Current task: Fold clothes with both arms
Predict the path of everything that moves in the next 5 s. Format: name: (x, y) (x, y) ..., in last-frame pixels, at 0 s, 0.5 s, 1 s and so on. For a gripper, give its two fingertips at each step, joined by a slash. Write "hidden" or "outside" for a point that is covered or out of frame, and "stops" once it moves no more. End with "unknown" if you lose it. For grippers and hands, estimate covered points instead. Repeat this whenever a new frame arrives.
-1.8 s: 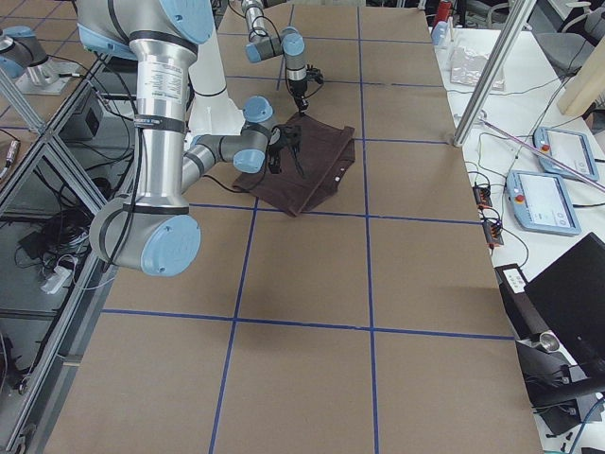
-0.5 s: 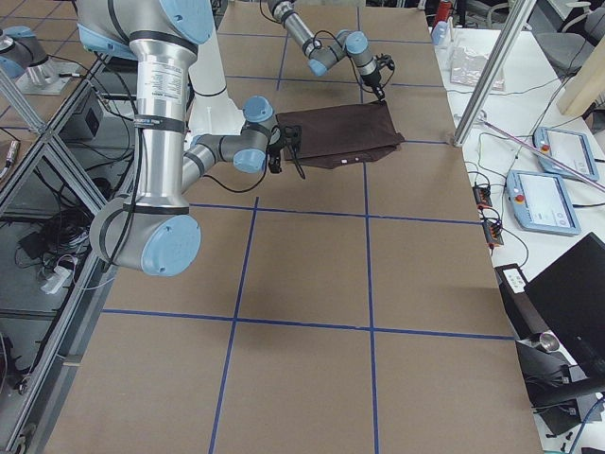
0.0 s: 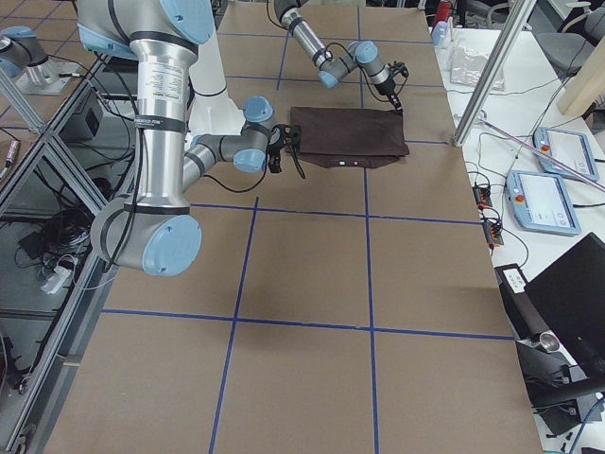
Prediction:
robot's left gripper: (399, 112)/(400, 112) (402, 102)/(407, 110) (392, 97)/(397, 106) (375, 85)/(379, 93) (366, 81)/(369, 89) (365, 81)/(368, 89) (364, 81)/(367, 89) (364, 81)/(367, 89) (364, 80)/(367, 88) stops
robot's right gripper: (281, 148)/(279, 170) (283, 148)/(281, 170) (289, 148)/(286, 168) (298, 138)/(295, 153) (296, 138)/(293, 152) (293, 143)/(291, 156) (291, 147)/(290, 160) (294, 151)/(293, 163) (293, 163)/(292, 174) (306, 152)/(306, 165) (322, 142)/(323, 157)

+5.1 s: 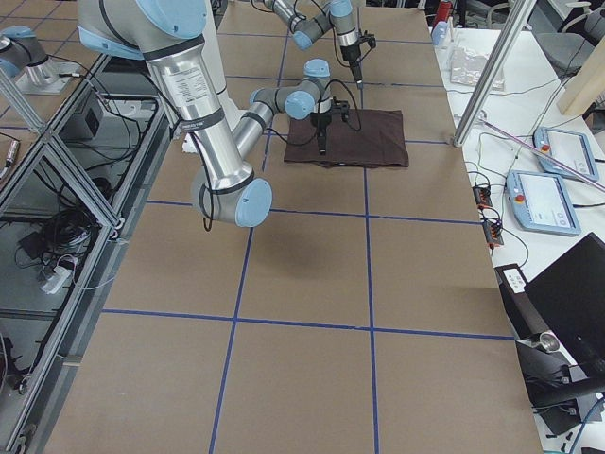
robot's left gripper: (357, 82)/(360, 89) (320, 99)/(326, 107) (302, 102)/(310, 110) (295, 104)/(303, 114) (293, 106)/(300, 114) (290, 107)/(297, 115) (289, 110)/(295, 116) (290, 111)/(293, 115) (290, 110)/(291, 111) stops
robot's right gripper: (322, 140)/(323, 155) (318, 127)/(318, 143) (317, 124)/(317, 141) (318, 123)/(318, 141) (318, 123)/(318, 140) (318, 124)/(318, 141) (318, 124)/(318, 141) (318, 124)/(318, 141) (318, 125)/(317, 142) (316, 128)/(315, 145) (302, 127)/(293, 143)

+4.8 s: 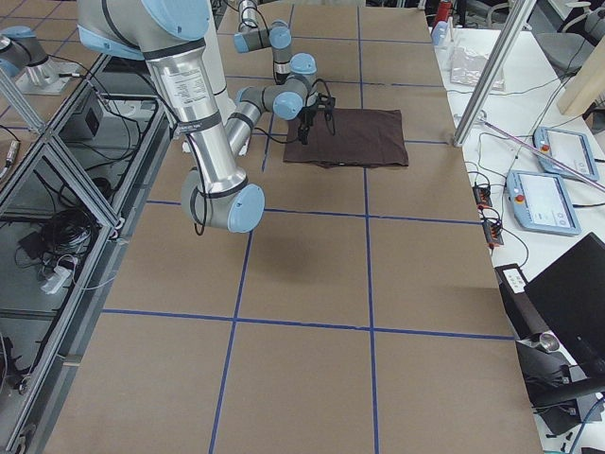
robot's right gripper: (310, 127)/(305, 144) (297, 133)/(286, 148) (297, 145)/(286, 159) (297, 151)/(286, 164) (298, 151)/(287, 164) (299, 150)/(287, 164) (298, 152)/(288, 164) (299, 152)/(289, 164) (300, 152)/(293, 161) (298, 155)/(297, 155) (300, 152)/(300, 153)

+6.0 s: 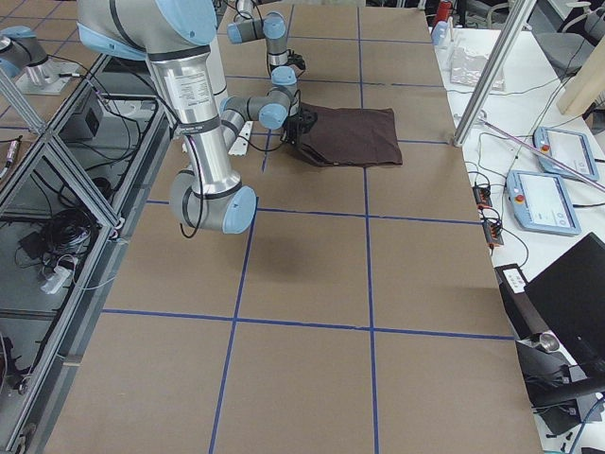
robot's left gripper: (283, 105)/(284, 105) (270, 98)/(271, 98) (269, 94)/(269, 95) (295, 84)/(295, 84) (324, 85)/(324, 85) (345, 89)/(346, 90) (377, 93)/(380, 96) (389, 77)/(396, 85) (390, 51)/(394, 60) outside/(384, 9) outside
robot's right gripper: (294, 145)/(293, 145) (280, 138)/(279, 139) (284, 133)/(284, 134) (311, 129)/(311, 129) (338, 127)/(337, 128) (355, 134)/(355, 134) (382, 141)/(376, 148) (403, 143)/(390, 158) (415, 176)/(408, 195) (400, 241)/(404, 268) (362, 278)/(368, 312)

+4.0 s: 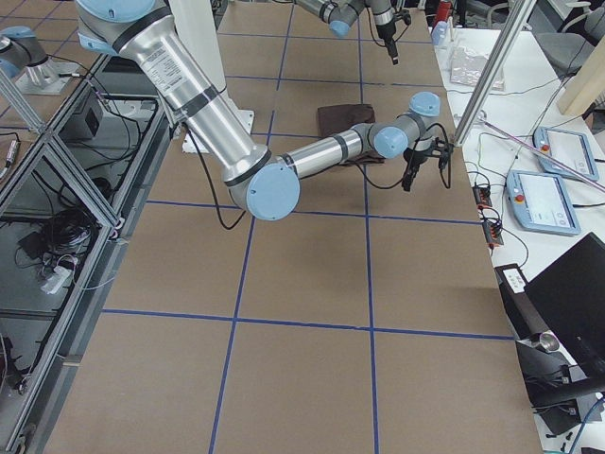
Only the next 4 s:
robot's left gripper: (390, 55)/(394, 63) (389, 1)/(385, 12) outside outside outside stops
robot's right gripper: (414, 173)/(407, 191) (404, 236)/(407, 263) (363, 278)/(369, 311) (352, 283)/(358, 317) (338, 291)/(341, 326) (332, 293)/(333, 328) (333, 298)/(332, 333) stops

